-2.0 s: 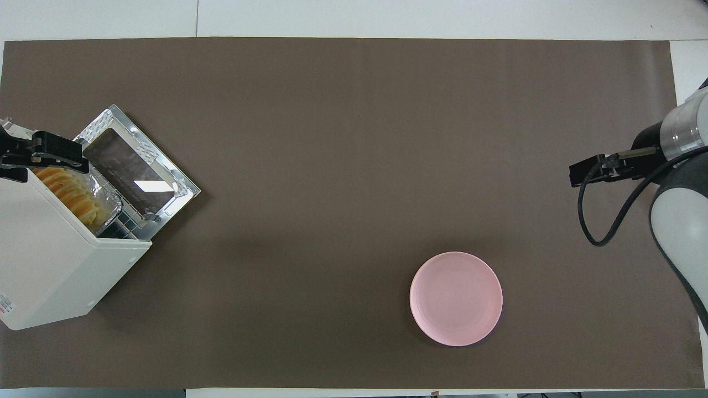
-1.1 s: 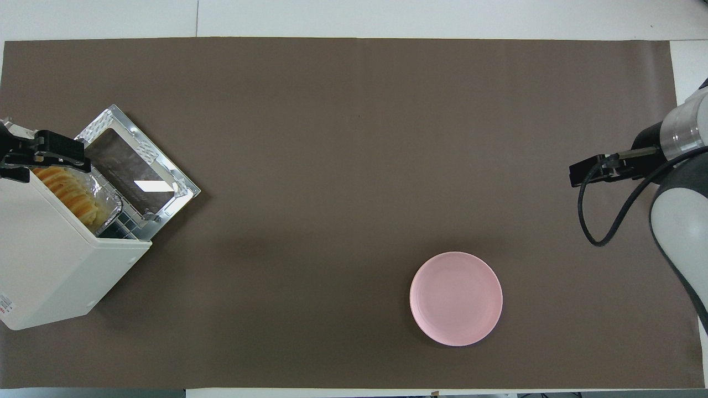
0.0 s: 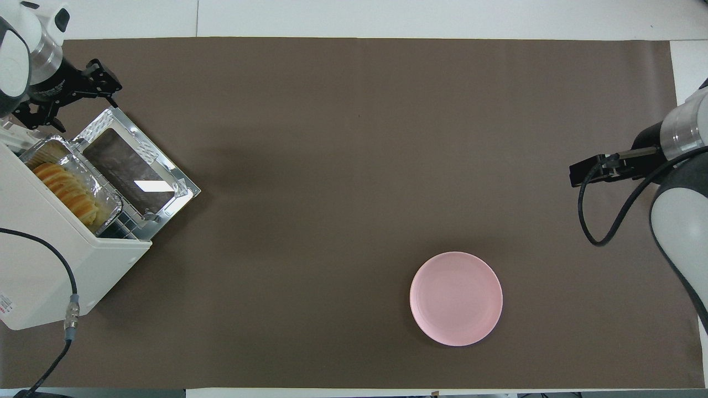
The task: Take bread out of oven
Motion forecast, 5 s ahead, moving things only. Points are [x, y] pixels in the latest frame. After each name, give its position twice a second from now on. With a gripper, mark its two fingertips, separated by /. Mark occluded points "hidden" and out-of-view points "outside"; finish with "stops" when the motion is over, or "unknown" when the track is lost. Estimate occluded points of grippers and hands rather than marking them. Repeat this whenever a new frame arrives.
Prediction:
aluminium foil tray: [71, 186] [71, 186] [72, 186] [80, 183] [88, 160] [208, 152] [318, 154] [338, 186] [342, 191] stops
golden ridged bread loaf: [66, 193] [66, 193] [68, 193] [78, 190] [82, 158] hidden [311, 157] [332, 182] stops
robot's left gripper: [109, 102]/[60, 125] [98, 128]/[54, 154] [114, 144]/[75, 171] [122, 162]/[103, 175] [116, 140]/[115, 141] [246, 133]/[245, 133] [346, 170]/[346, 170] [368, 192]/[365, 192] [360, 154]/[321, 163] [186, 119]/[139, 138] [63, 157]/[8, 177]
robot's right gripper: [631, 173]/[575, 180] [631, 173]/[575, 180] [631, 173]/[575, 180] [631, 173]/[575, 180] [631, 173]/[575, 180] [631, 173]/[575, 180] [631, 173]/[575, 180] [632, 175]/[575, 181] [581, 177]/[527, 186] [438, 184]/[393, 188] [389, 202]/[350, 195]

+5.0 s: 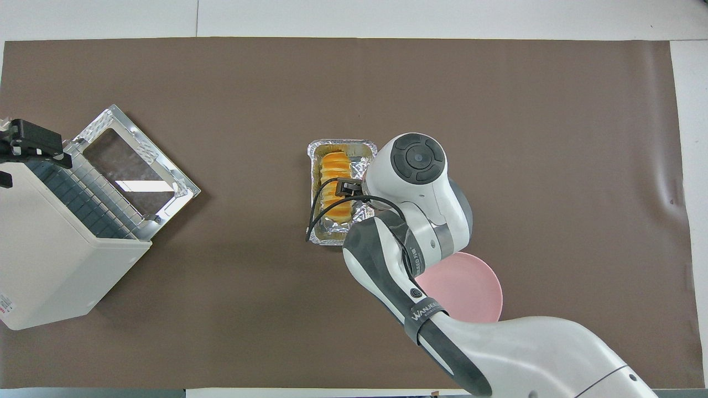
aluminium foil tray: [342, 191] [342, 191] [373, 168] [427, 162] [459, 164] stops
golden ridged bread loaf: [335, 186] [335, 186] [366, 164] [417, 158] [447, 160] [446, 160] [446, 160] [446, 161] [445, 162] [469, 194] [473, 281]
robot's left gripper: [63, 160]/[7, 179] [68, 189]/[9, 198] [65, 198]/[6, 206] [74, 198]/[15, 205] stops
robot's right gripper: [388, 203]/[349, 196] [382, 212]/[361, 207] [387, 197]/[387, 197] [481, 170]/[481, 170] [487, 181]/[473, 179] [470, 170]/[432, 167] [468, 170]/[435, 166] [456, 172]/[441, 170] [448, 170]/[445, 170] [475, 204]/[471, 204] [476, 290]/[473, 290]

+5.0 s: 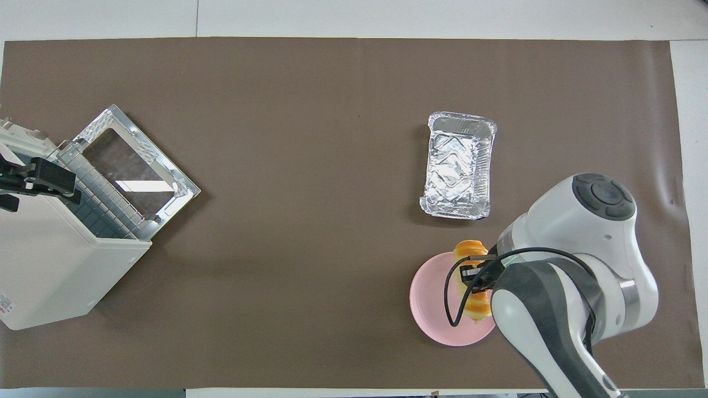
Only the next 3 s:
golden ridged bread loaf: [473, 281] [463, 289] stops
robot's right gripper: [477, 288]/[474, 288] [463, 304]/[459, 304] [474, 285]/[448, 287] [553, 203]/[502, 205] [604, 164]/[546, 167] [637, 174]/[580, 179] [638, 179]/[581, 182]

